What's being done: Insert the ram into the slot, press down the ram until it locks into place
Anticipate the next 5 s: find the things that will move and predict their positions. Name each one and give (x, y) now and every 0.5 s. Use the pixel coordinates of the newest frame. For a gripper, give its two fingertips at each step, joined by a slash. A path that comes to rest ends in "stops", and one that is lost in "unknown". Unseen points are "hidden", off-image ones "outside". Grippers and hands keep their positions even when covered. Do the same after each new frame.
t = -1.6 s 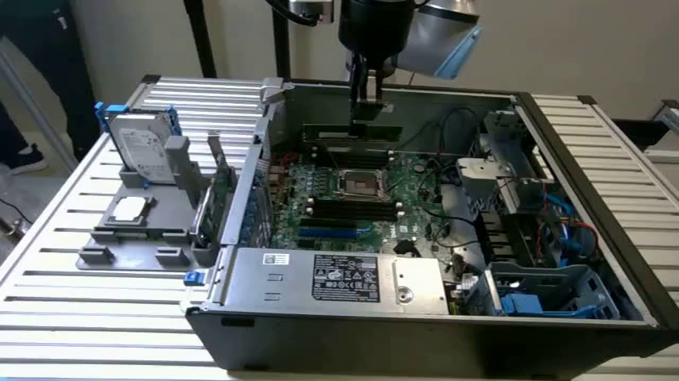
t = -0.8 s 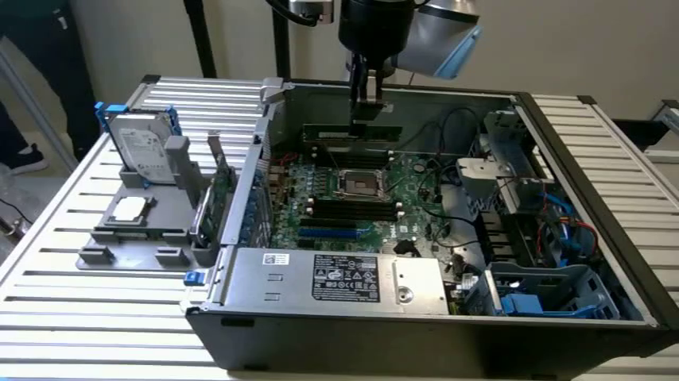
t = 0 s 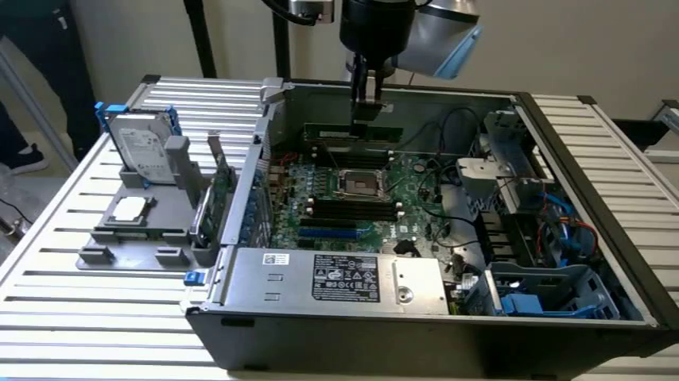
green RAM stick: (353, 135) (355, 142) (358, 148) (360, 154) (361, 160) (361, 166) (361, 171) (362, 177) (361, 182) (360, 187) (359, 192)
gripper: (357, 129)/(357, 131) (359, 131)/(359, 133) (361, 139)/(361, 140) (363, 147)/(363, 148) (364, 155)/(364, 156) (366, 162)/(366, 164) (366, 168)/(366, 170) (365, 173)/(365, 175) (364, 178)/(364, 180) (362, 183)/(362, 184) (361, 187)/(361, 189)

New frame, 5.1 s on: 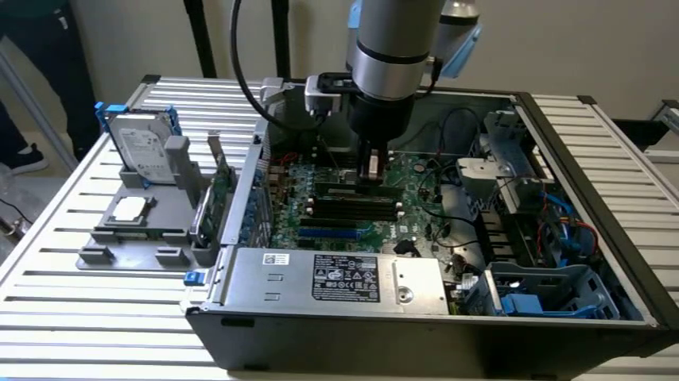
green RAM stick: (359, 193) (358, 196) (357, 200) (356, 203) stops
gripper: (361, 188)/(361, 190) (360, 192)/(360, 194) (359, 197)/(359, 198) (359, 201)/(359, 202) stops

